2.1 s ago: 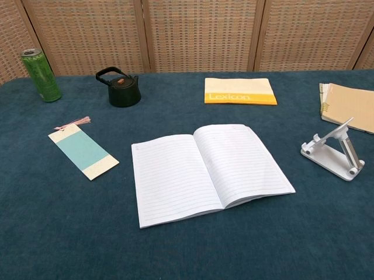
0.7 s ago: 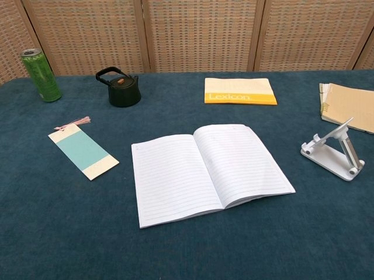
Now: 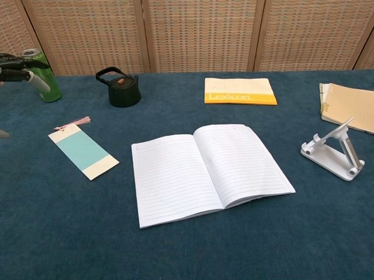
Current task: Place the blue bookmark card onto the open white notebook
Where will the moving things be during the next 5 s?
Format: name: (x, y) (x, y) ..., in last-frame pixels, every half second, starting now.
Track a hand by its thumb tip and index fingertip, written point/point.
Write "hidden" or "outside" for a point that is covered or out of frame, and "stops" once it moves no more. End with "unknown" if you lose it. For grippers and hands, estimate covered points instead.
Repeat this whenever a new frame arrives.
blue bookmark card with tassel: (82, 150) (82, 150) (82, 150) (82, 150) (82, 150) (82, 150) (82, 151) (87, 146) (113, 139) (148, 148) (172, 162)
silver and black robot hand: (8, 136)/(49, 90) (34, 142)/(71, 114) (51, 152)/(85, 128) (59, 157)/(89, 135) (64, 159)/(94, 138) (66, 161)/(97, 140) (66, 161)/(95, 142) (71, 156)/(100, 136) (96, 148)/(128, 128) (130, 153)/(164, 136) (153, 164)/(188, 149)

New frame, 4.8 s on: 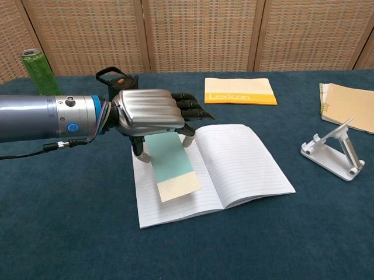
blue bookmark card with tassel: (169, 159) (178, 167) (186, 173) (188, 174) (190, 175) (191, 176) (191, 176) (191, 176) (191, 176) (193, 173) (195, 173)
silver and black robot hand: (150, 161)/(185, 146) (157, 168)/(193, 154) (167, 172)/(201, 159) (168, 174)/(202, 160) (169, 175)/(211, 158) (169, 172)/(222, 150) (172, 146)/(211, 145) (148, 145)/(177, 160) (150, 148)/(175, 163) (153, 149)/(178, 162) (157, 150)/(181, 162)

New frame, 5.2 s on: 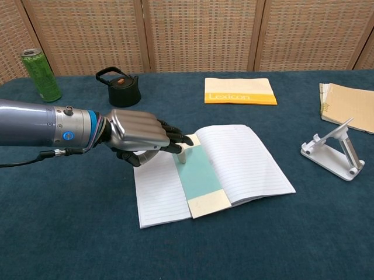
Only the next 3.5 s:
silver and black robot hand: (158, 150)/(183, 163) (155, 149)/(179, 162) (155, 148)/(178, 161) (155, 146)/(179, 159) (155, 146)/(180, 159) (157, 148)/(182, 161) (158, 121)/(197, 104) outside

